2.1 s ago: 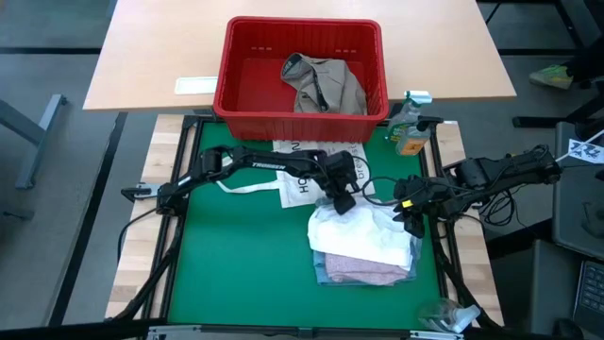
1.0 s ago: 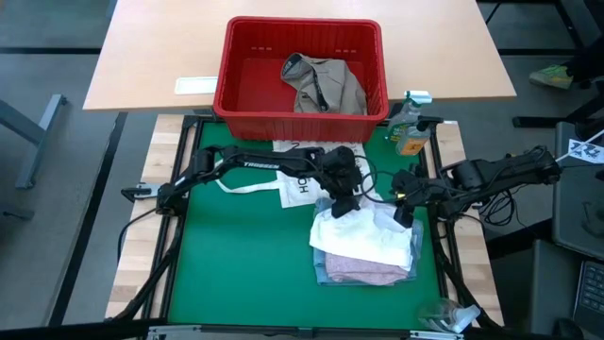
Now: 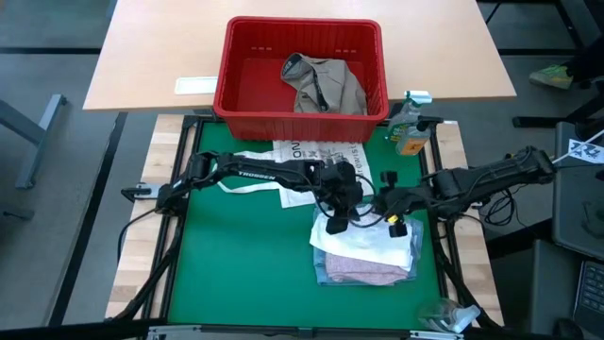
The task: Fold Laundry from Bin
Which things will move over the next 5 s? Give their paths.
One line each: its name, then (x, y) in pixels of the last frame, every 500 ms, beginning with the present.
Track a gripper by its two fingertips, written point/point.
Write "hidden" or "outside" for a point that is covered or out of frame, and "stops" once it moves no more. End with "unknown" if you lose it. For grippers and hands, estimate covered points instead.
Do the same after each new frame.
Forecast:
robot's left gripper: (359, 220)/(359, 221) (357, 219)/(357, 219) (357, 203)/(357, 207) (341, 197)/(341, 202) (328, 203)/(328, 208) (322, 215)/(321, 219) (322, 215)/(322, 219) (305, 211)/(306, 216) (298, 205)/(298, 210) (279, 198)/(280, 202) (293, 204)/(295, 207)
robot's right gripper: (372, 211)/(371, 202) (370, 209)/(369, 209) (366, 213)/(366, 213) (359, 232)/(359, 232) (356, 237)/(356, 237) (355, 243)/(355, 243) (354, 247)/(354, 240) (364, 262)/(362, 254) (363, 254)/(361, 245) (379, 232)/(378, 222) (380, 226)/(379, 216)

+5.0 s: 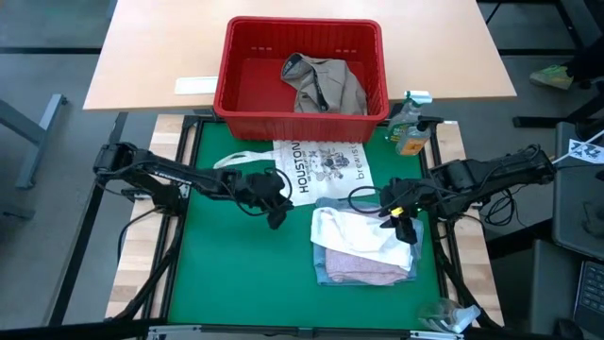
white cloth with tag: (361, 237) (361, 237) (361, 237) (361, 237) (361, 237) (361, 237) (361, 237) (361, 237) (362, 236) (370, 236) (374, 238)
robot's left gripper: (293, 204)/(295, 207) (304, 216)/(306, 223) (309, 218)/(313, 225) (312, 220)/(315, 227) (314, 223)/(315, 225) (312, 218)/(315, 222) (315, 222)/(318, 227) (318, 226)/(318, 226) (320, 225)/(320, 225) (337, 228)/(337, 228) (360, 238)/(360, 238)

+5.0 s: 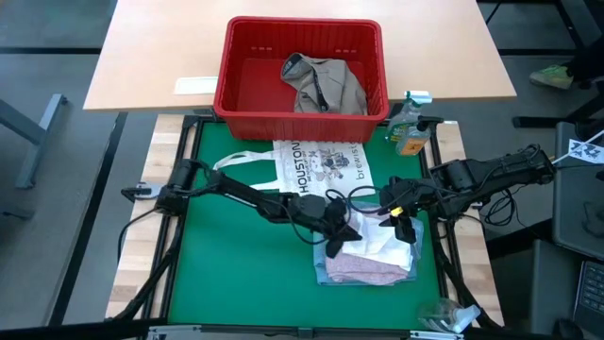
robot's left gripper: (360, 238)/(360, 238) (367, 237)/(368, 240) (374, 235)/(373, 241) (371, 239)/(370, 245) (370, 244)/(369, 249) (368, 230)/(367, 234) (352, 228)/(352, 233) (356, 219)/(356, 224) (353, 217)/(354, 222) (347, 211)/(348, 217) (350, 219)/(350, 224)
robot's right gripper: (379, 225)/(378, 215) (379, 225)/(378, 215) (369, 225)/(368, 215) (369, 232)/(368, 222) (380, 237)/(379, 227) (377, 235)/(376, 225) (374, 223)/(375, 213) (371, 221)/(372, 211) (371, 227)/(371, 217) (377, 228)/(379, 218) (372, 224)/(373, 214)

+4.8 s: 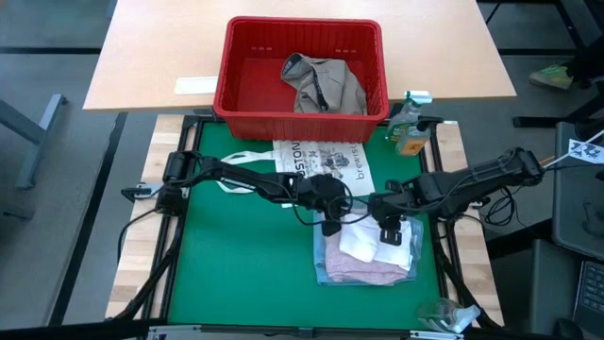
robot's left gripper: (349, 207)/(350, 212) (348, 238)/(347, 244) (346, 243)/(346, 249) stops
robot's right gripper: (378, 224)/(379, 215) (364, 243)/(363, 232) (371, 254)/(370, 244) (383, 247)/(383, 237) (405, 235)/(408, 225) (412, 229)/(417, 224) (408, 247)/(413, 243) (405, 246)/(411, 242) (404, 246)/(405, 245) (387, 232)/(387, 232) (364, 227)/(364, 226)

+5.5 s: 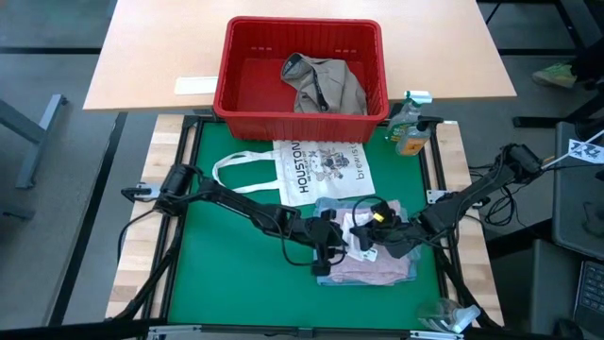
robot's right gripper: (350, 230)/(351, 230) (346, 224)/(346, 224) (344, 228)/(345, 227) (344, 229)/(345, 229) (344, 230)/(348, 225) (348, 215)/(353, 209) (341, 212)/(348, 206) (345, 209)/(349, 203) (352, 239)/(353, 231) (352, 257)/(354, 248) (355, 256)/(356, 246)

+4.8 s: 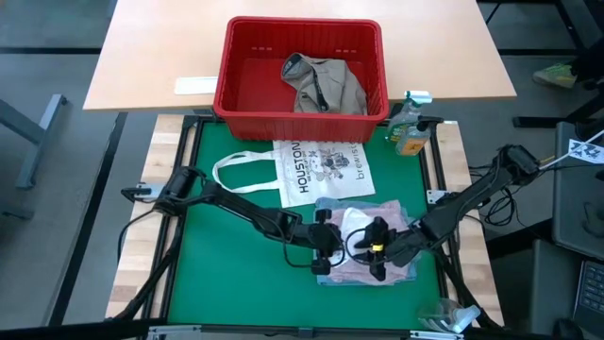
robot's left gripper: (343, 243)/(343, 249) (349, 234)/(349, 241) (347, 229)/(347, 235) (350, 225)/(351, 231) (356, 209)/(357, 215) (349, 211)/(349, 217) (347, 201)/(347, 207) (326, 181)/(327, 188) (302, 154)/(303, 161) stops
robot's right gripper: (353, 257)/(355, 248) (356, 248)/(356, 238) (357, 245)/(359, 236) (354, 247)/(357, 237) (359, 238)/(361, 228) (361, 234)/(364, 224) (359, 234)/(360, 223) (351, 160)/(357, 150) (342, 79)/(351, 73) (319, 65)/(327, 62) (316, 70)/(324, 67)

